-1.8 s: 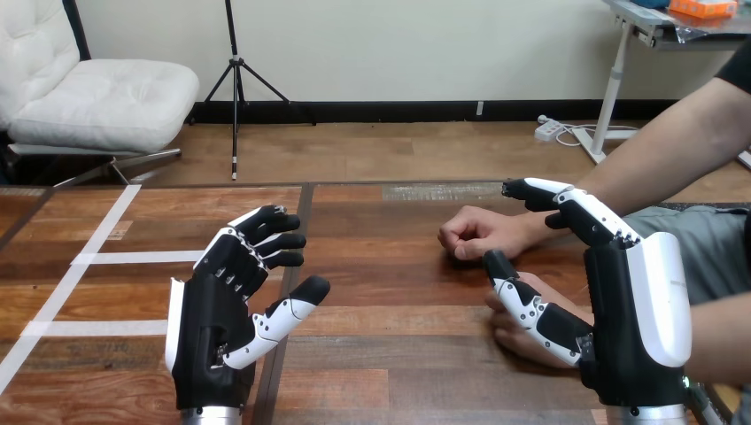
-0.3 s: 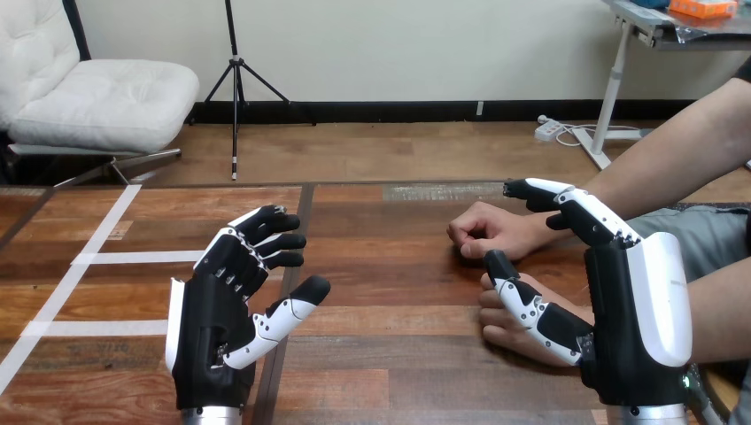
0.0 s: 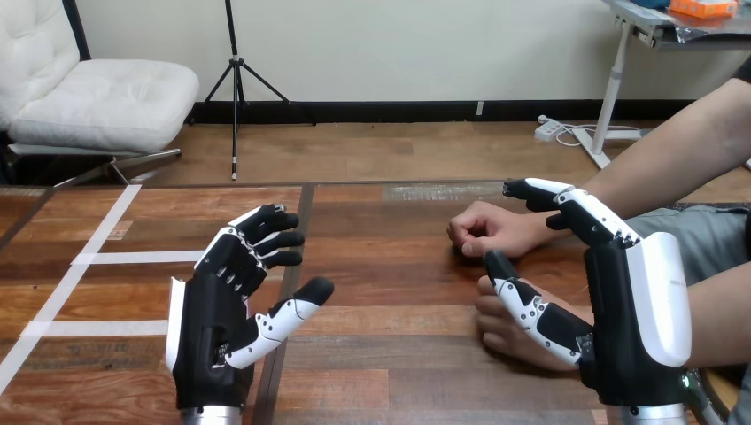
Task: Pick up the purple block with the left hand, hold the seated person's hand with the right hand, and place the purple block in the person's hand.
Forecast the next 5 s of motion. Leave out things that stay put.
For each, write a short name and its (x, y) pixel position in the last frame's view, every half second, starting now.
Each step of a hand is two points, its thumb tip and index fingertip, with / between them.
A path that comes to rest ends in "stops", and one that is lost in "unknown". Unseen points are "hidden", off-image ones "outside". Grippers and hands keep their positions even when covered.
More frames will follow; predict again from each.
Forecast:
left robot hand: (329, 284)/(296, 220) (316, 288)/(270, 198) (276, 275)/(222, 171) (284, 290)/(236, 179) (285, 304)/(244, 186) (285, 332)/(253, 211) (302, 337)/(278, 221) (302, 337)/(284, 222) (300, 340)/(282, 226) (295, 346)/(277, 235) (289, 353)/(270, 245)
right robot hand: (492, 254)/(505, 188) (490, 255)/(502, 189) (490, 255)/(502, 190) (490, 255)/(502, 191) (489, 256)/(501, 191) (488, 259)/(499, 196) (489, 258)/(500, 197) (488, 259)/(499, 199) (487, 260)/(497, 201) stops

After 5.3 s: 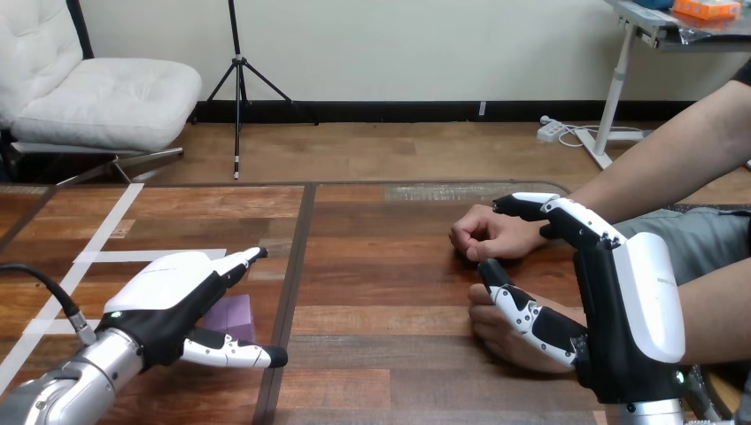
left robot hand: (285, 357)/(266, 251) (282, 364)/(268, 268) (280, 361)/(268, 271) (280, 351)/(269, 270) (277, 350)/(266, 274) (273, 355)/(260, 282) (270, 356)/(257, 283) (272, 353)/(257, 275) (270, 348)/(256, 277) (266, 344)/(254, 286) (266, 340)/(256, 294)

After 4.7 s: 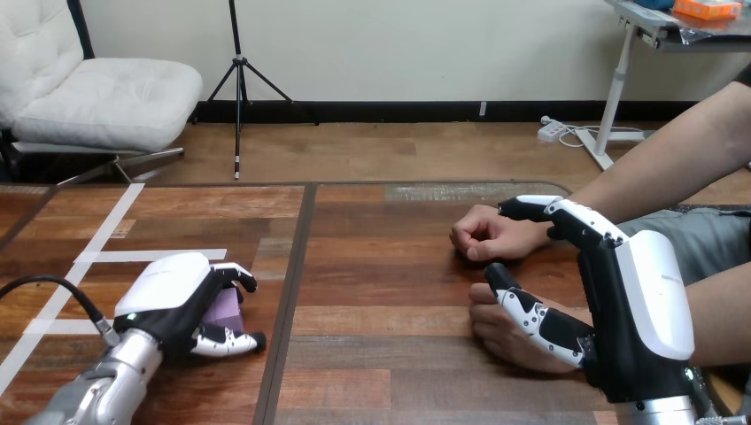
purple block: (219, 322) (219, 323) (220, 323) (221, 324) (222, 325) (224, 328) (238, 328) (248, 325) (250, 321) (252, 317) (258, 313)
left robot hand: (264, 342)/(253, 289) (268, 339)/(257, 297) (268, 339)/(257, 302) (270, 339)/(257, 305) (271, 339)/(257, 305) (275, 339)/(259, 303) (292, 326)/(274, 296) (303, 316)/(282, 289) (305, 309)/(282, 282) (305, 303)/(280, 276) (309, 297)/(283, 269)

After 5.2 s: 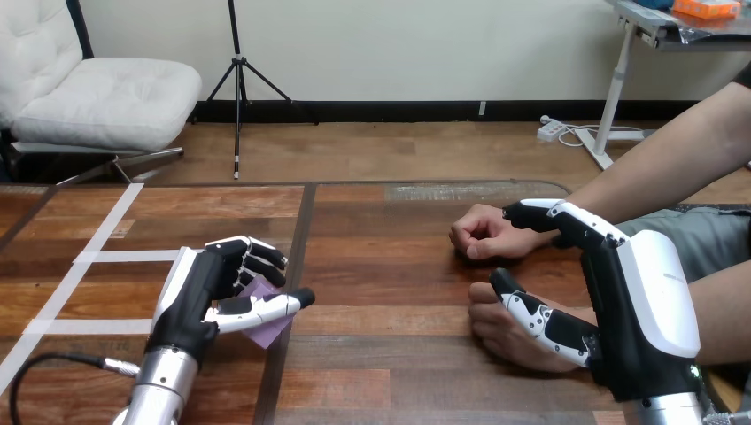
purple block: (262, 311) (269, 301) (277, 294) (283, 286) (287, 278) (288, 276) (287, 279) (284, 280) stops
left robot hand: (312, 295)/(285, 265) (315, 279)/(287, 248) (317, 271)/(289, 239) (320, 261)/(290, 229) (322, 254)/(292, 220) (325, 251)/(294, 216) (323, 255)/(294, 221) (320, 255)/(291, 222) stops
right robot hand: (498, 271)/(505, 214) (499, 279)/(509, 204) (513, 301)/(532, 198) (534, 327)/(548, 212) (561, 352)/(564, 235) (573, 361)/(567, 252) (589, 367)/(568, 266) (603, 378)/(575, 283) (617, 389)/(584, 302) (621, 392)/(586, 305) (624, 400)/(590, 311)

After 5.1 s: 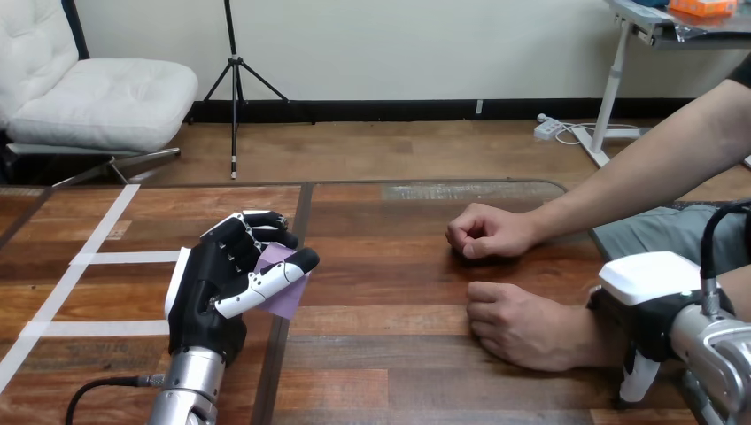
right robot hand: (624, 402)/(591, 312) (620, 400)/(591, 312) (615, 396)/(589, 311) (611, 390)/(584, 311) (609, 385)/(586, 311) (604, 379)/(585, 310) (600, 374)/(584, 310) (599, 372)/(584, 309) stops

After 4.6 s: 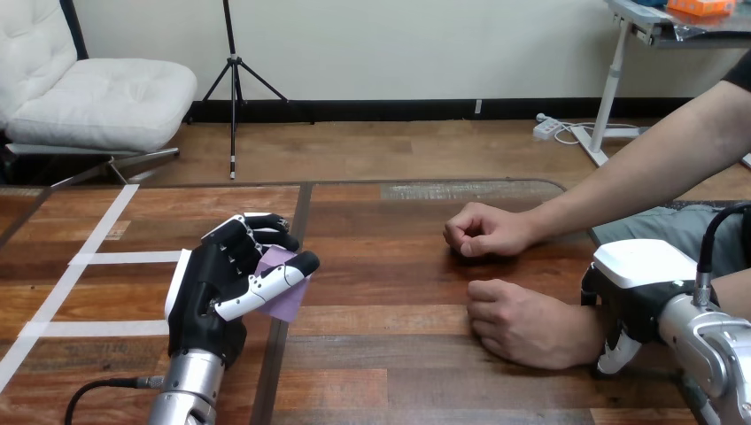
purple block: (282, 284) (282, 286) (283, 288) (298, 287) (315, 286) (331, 299) (344, 330) (350, 343) stops
left robot hand: (317, 259)/(287, 225) (317, 261)/(289, 228) (317, 262)/(290, 230) (331, 262)/(304, 228) (348, 259)/(321, 224) (359, 255)/(333, 219) (363, 251)/(337, 214) (369, 249)/(343, 213) (374, 250)/(348, 214) (384, 265)/(365, 225) (398, 300)/(390, 250)
right robot hand: (597, 373)/(584, 309) (594, 370)/(583, 305) (590, 366)/(582, 302) (588, 358)/(578, 294) (581, 348)/(571, 283) (574, 339)/(563, 274) (569, 338)/(556, 271) stops
human hand on the right: (473, 284)/(471, 301) (470, 282)/(468, 300) (467, 279)/(466, 299) (455, 276)/(441, 301) (445, 261)/(416, 304) (437, 248)/(401, 313) (428, 249)/(394, 330) (423, 245)/(387, 328) (422, 242)/(384, 319) (421, 242)/(383, 316) (420, 247)/(385, 325)

